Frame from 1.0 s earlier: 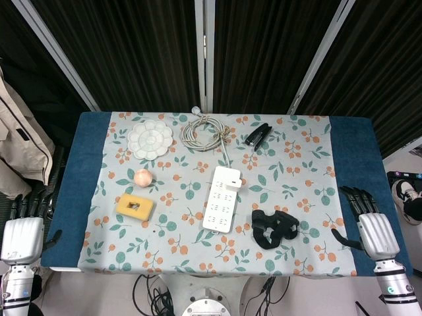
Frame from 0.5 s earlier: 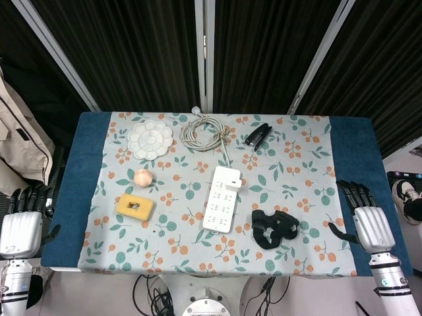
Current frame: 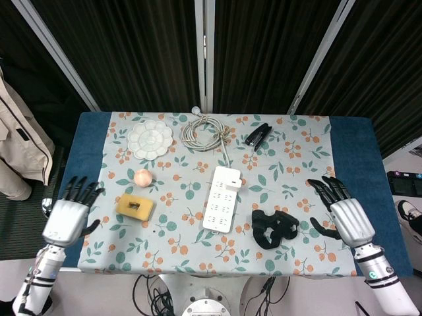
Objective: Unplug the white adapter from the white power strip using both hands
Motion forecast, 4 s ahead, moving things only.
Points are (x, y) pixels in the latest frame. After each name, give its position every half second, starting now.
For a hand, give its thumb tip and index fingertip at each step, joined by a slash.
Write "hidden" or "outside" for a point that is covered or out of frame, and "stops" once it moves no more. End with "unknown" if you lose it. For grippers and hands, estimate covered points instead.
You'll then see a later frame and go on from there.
white plug adapter: (233, 184) (233, 184) (233, 184) (233, 184) (233, 184) (233, 184) (235, 185) (237, 182) (256, 186)
left hand: (99, 221)/(104, 190) (176, 228)/(194, 209) (201, 235)/(222, 219) (203, 233)/(223, 217) (204, 232)/(224, 215) (205, 230)/(224, 214) (204, 230)/(224, 213) (204, 231)/(223, 214) (197, 222)/(214, 203)
right hand: (311, 219)/(308, 180) (264, 203)/(246, 171) (237, 197)/(217, 171) (234, 196)/(216, 171) (232, 192)/(220, 177) (232, 191)/(224, 182) (233, 192)/(226, 182) (236, 188)/(229, 179) (256, 192)/(249, 181)

